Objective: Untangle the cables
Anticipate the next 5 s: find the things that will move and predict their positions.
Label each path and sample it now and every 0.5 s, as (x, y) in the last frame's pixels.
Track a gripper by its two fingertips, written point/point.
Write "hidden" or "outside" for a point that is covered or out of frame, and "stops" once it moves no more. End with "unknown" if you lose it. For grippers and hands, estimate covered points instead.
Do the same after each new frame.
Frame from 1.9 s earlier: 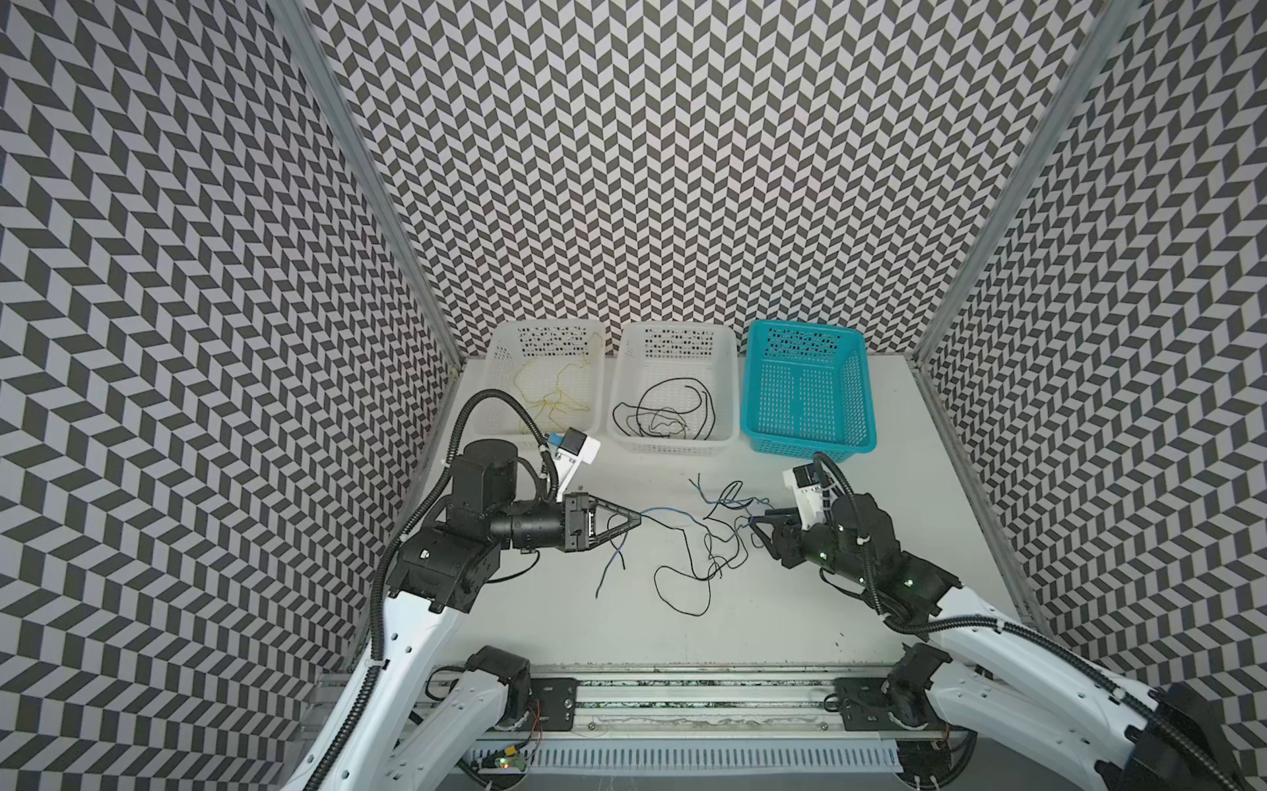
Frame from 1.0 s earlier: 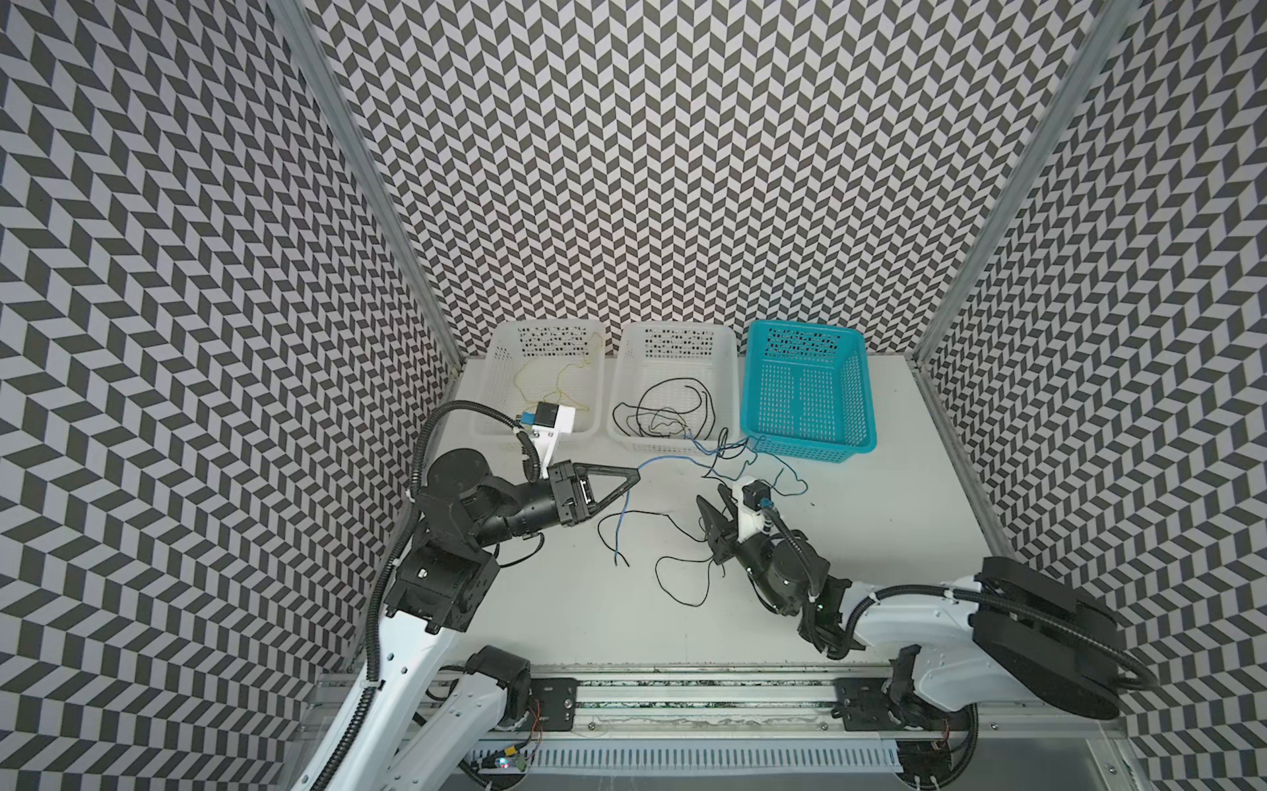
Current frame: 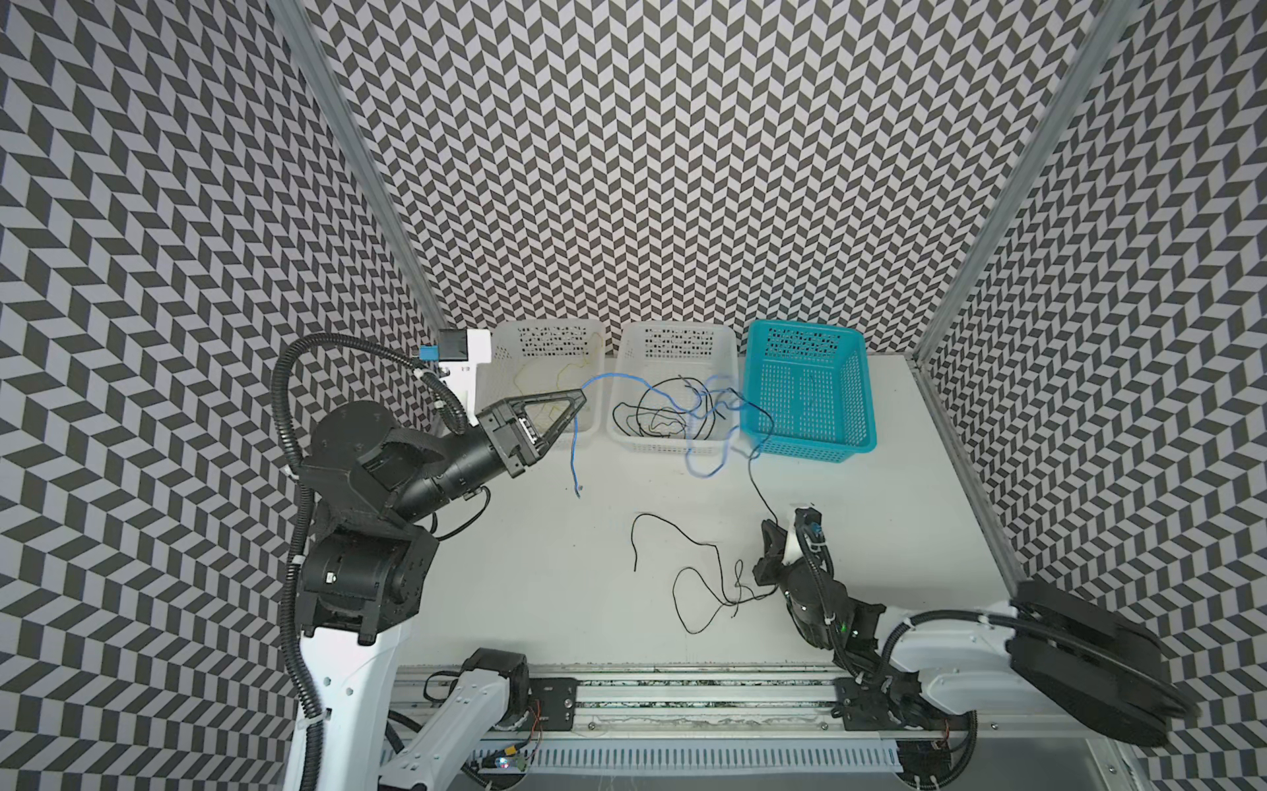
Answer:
blue cable: (639, 409) (624, 390) (574, 383) (551, 389) (608, 433) (635, 446) (665, 417) (726, 374) (783, 349) (808, 387) (801, 394)
blue cable: (721, 425) (744, 433) (665, 403) hidden hidden hidden hidden hidden (453, 471) stops
black cable: (717, 512) (744, 528) (784, 543) (810, 557) (780, 552) stops
black cable: (713, 595) (737, 611) (775, 622) (804, 622) stops
left gripper: (584, 394)/(584, 399) (564, 362)/(566, 368) (510, 378)/(513, 385) (480, 395)/(484, 403) (552, 425)/(555, 431) (591, 427)/(593, 433) (627, 395)/(629, 401) (696, 354)/(697, 360) (758, 328)/(758, 335) (782, 354)/(781, 365) (790, 352)/(785, 375)
right gripper: (766, 522)/(772, 524) (806, 564)/(810, 560) (844, 557)/(848, 553) (866, 527)/(870, 523) (802, 498)/(804, 505) (767, 488)/(776, 511) (789, 470)/(800, 514) (826, 479)/(836, 530) (857, 490)/(866, 545) (865, 495)/(875, 553) (865, 499)/(875, 558)

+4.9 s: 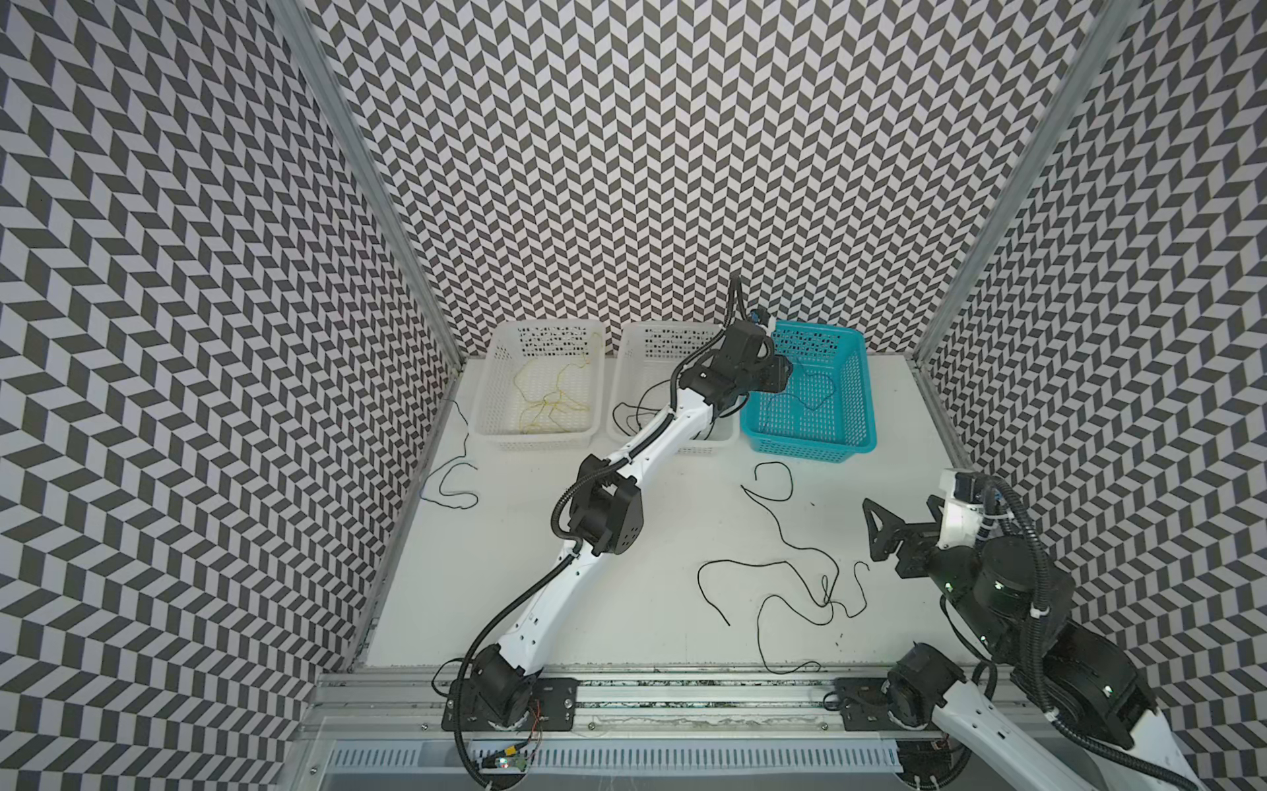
blue cable: (453, 471) (453, 471) (453, 471) (453, 471) (453, 471) (453, 471) (453, 471) (457, 469) (456, 472) (464, 455) (529, 348)
left gripper: (790, 362)/(786, 384) (747, 328)/(744, 353) (553, 361)/(567, 384) (460, 444)/(474, 459) (451, 469)/(457, 483) (446, 470)/(451, 483) (459, 469)/(461, 477) (459, 470)/(461, 477) (457, 471)/(459, 477) (469, 456)/(471, 462) (544, 376)/(548, 382)
right gripper: (865, 498)/(875, 558) (861, 503)/(871, 560) (848, 506)/(863, 563) (832, 509)/(850, 564) (814, 522)/(831, 573) stops

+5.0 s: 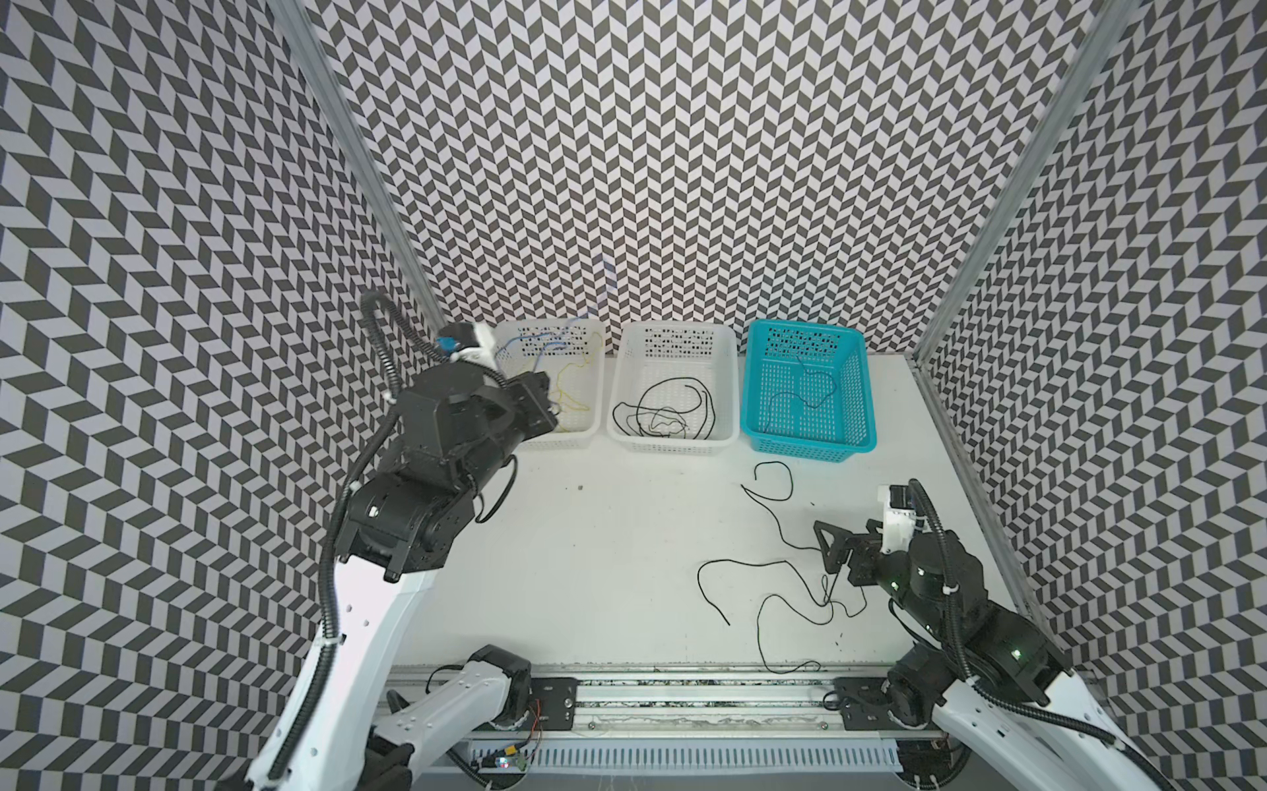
blue cable: (529, 348) (786, 303) (796, 399) (795, 404) (794, 405) (794, 405) (794, 405) hidden (794, 405) stops
black cable: (772, 552) (772, 552) (772, 552) (772, 552) (772, 552) (772, 552) (768, 553) (744, 524) (738, 451) (734, 395) (718, 360)
black cable: (808, 619) (808, 619) (808, 619) (808, 619) (808, 619) (808, 619) (805, 619) (769, 590) (743, 590) (744, 605) (750, 607)
left gripper: (544, 376)/(548, 382) (752, 316)/(752, 324) (786, 382)/(786, 388) (793, 377)/(792, 394) (767, 357)/(761, 382) (688, 386)/(678, 415) (642, 442)/(631, 475) (624, 459)/(614, 496) (634, 466)/(618, 507) stops
right gripper: (816, 522)/(830, 571) (837, 526)/(849, 577) (849, 530)/(861, 583) (843, 531)/(855, 583) (810, 527)/(822, 571) (758, 514)/(771, 544) (752, 512)/(758, 527) (750, 443)/(754, 451) (728, 352)/(731, 358) (709, 299)/(711, 305) (700, 260)/(702, 266)

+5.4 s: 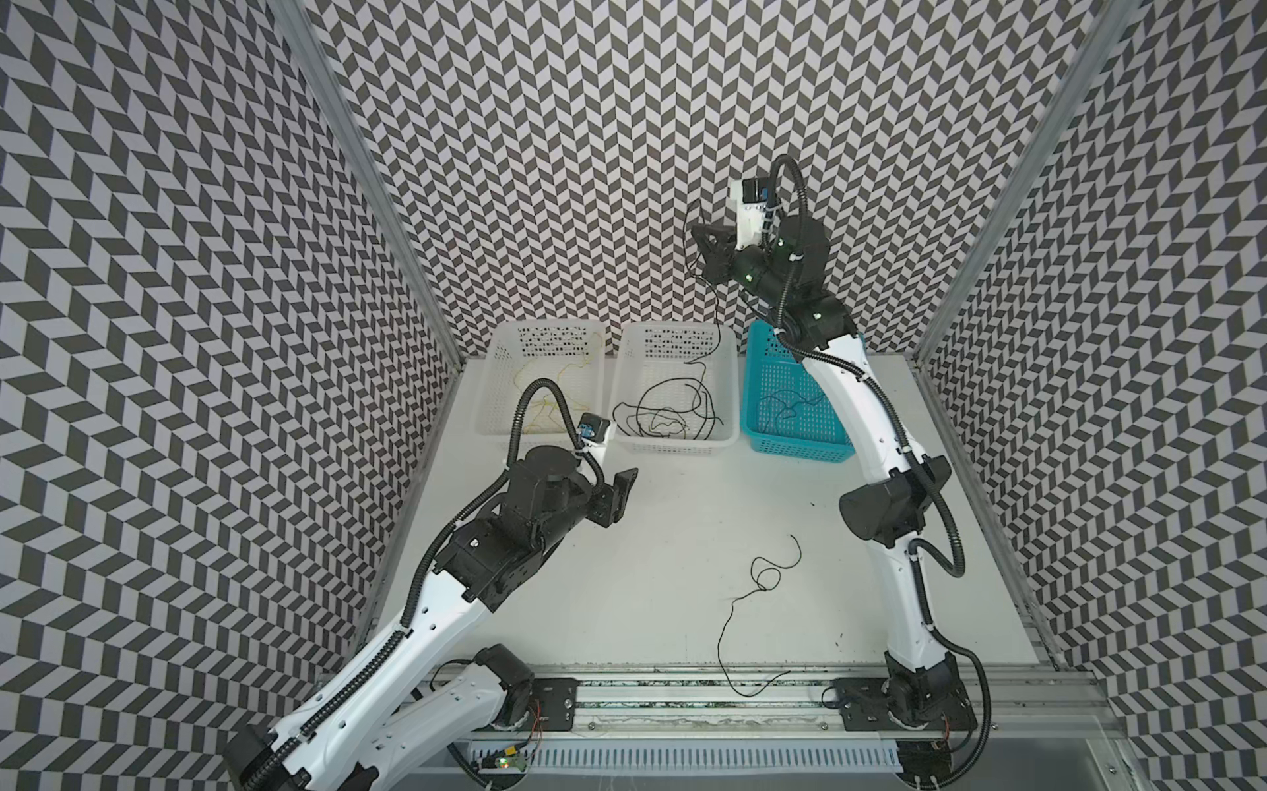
black cable: (705, 332) (685, 398) (676, 411) stops
black cable: (754, 609) (754, 609) (754, 609) (754, 609) (754, 609) (754, 609) (754, 609) (752, 596) (747, 564) (696, 411) (672, 350)
right gripper: (693, 229)/(695, 235) (671, 345)/(675, 352) (658, 370)/(668, 387) (653, 369)/(674, 395) (674, 380)/(703, 416) (702, 479)/(732, 516) (732, 556)/(752, 589) (742, 551)/(752, 573) (731, 499)/(736, 509) (702, 350)/(706, 358) (680, 312)/(684, 320)

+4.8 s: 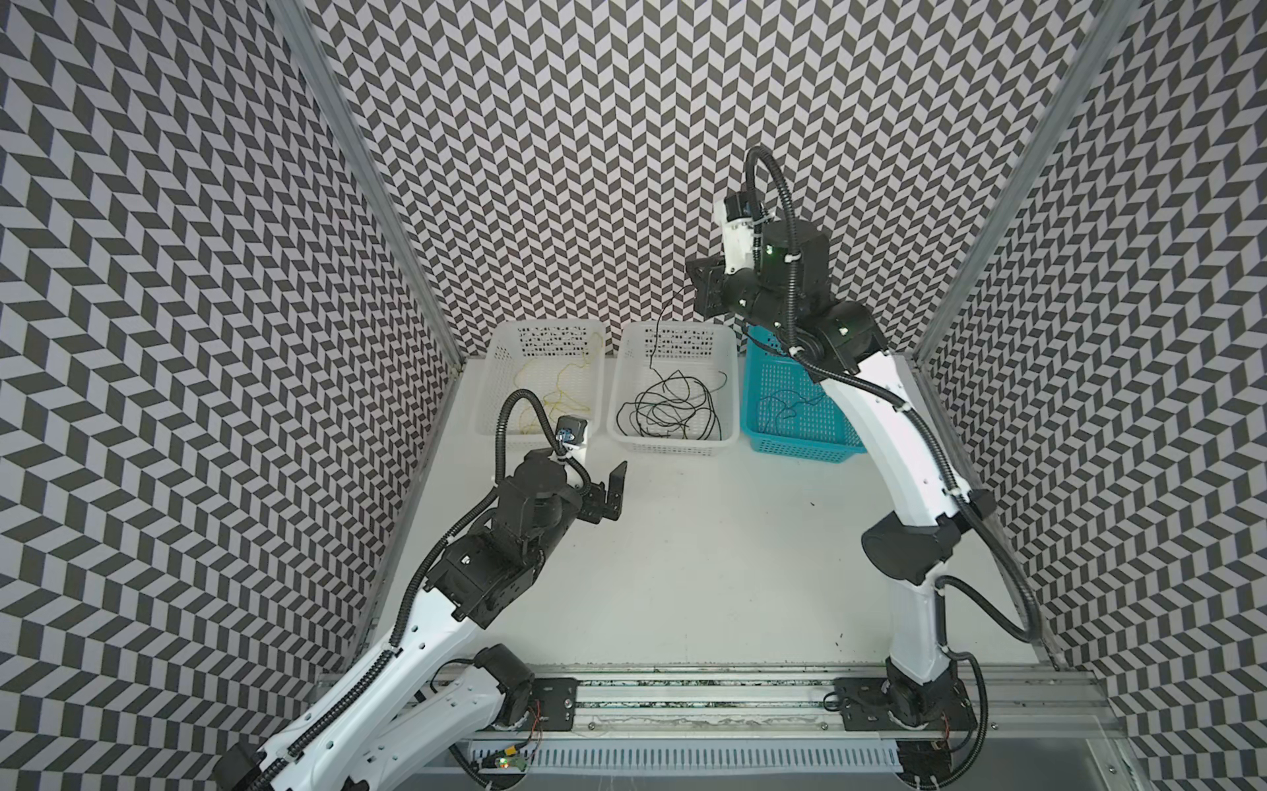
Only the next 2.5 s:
black cable: (671, 316) (673, 401) stops
left gripper: (626, 461)/(618, 512) (624, 461)/(616, 512) (619, 461)/(614, 512) (564, 468)/(591, 497) (477, 478)/(552, 465) (469, 486)/(542, 465)
right gripper: (687, 271)/(691, 277) (669, 374)/(673, 384) (671, 354)/(686, 379) (752, 395)/(784, 420) (827, 472)/(889, 465) (818, 479)/(879, 475)

